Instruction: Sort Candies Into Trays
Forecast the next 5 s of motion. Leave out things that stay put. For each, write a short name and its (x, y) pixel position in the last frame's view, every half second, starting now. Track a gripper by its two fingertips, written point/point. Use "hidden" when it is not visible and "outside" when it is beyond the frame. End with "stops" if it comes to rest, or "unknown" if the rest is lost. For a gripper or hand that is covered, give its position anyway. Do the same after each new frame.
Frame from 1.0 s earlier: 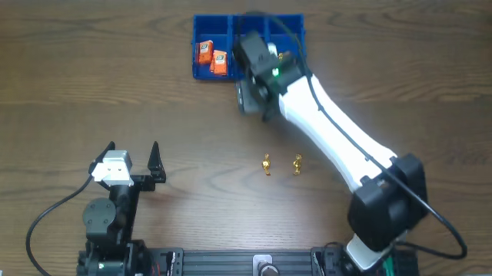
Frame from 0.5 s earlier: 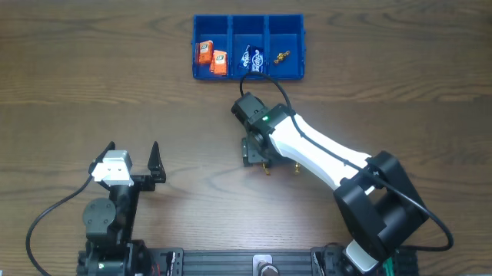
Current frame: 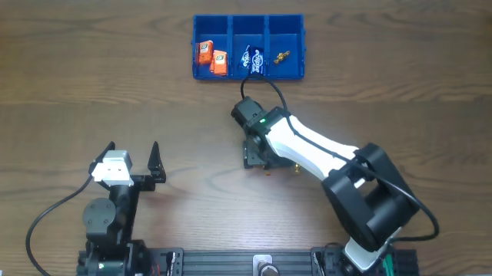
gold wrapped candy: (266, 164) (266, 164) (266, 164) (266, 164) hidden hidden (278, 68) stops
robot's right gripper: (254, 161)/(280, 160) (258, 162)/(276, 161) (261, 162)/(273, 161) (262, 162)/(269, 162) (267, 115)/(273, 116) (283, 25)/(291, 25) (278, 35)/(300, 36) (283, 133)/(313, 132) (288, 162)/(315, 163) (287, 162)/(310, 163) (295, 162)/(301, 162)

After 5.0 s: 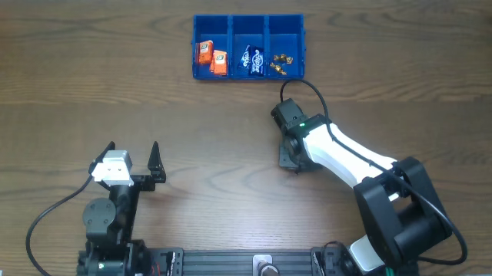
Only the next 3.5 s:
gold wrapped candy: (298, 164) hidden hidden hidden (274, 48) stops
gold wrapped candy: (283, 58) (283, 58) (283, 58) hidden (291, 66) stops
robot's right gripper: (295, 162)/(301, 162) (285, 103)/(291, 103) (288, 18)/(298, 19) (274, 29)/(307, 29) (350, 49)/(398, 58) (360, 115)/(401, 125) (367, 128)/(411, 136) (352, 138)/(395, 141)

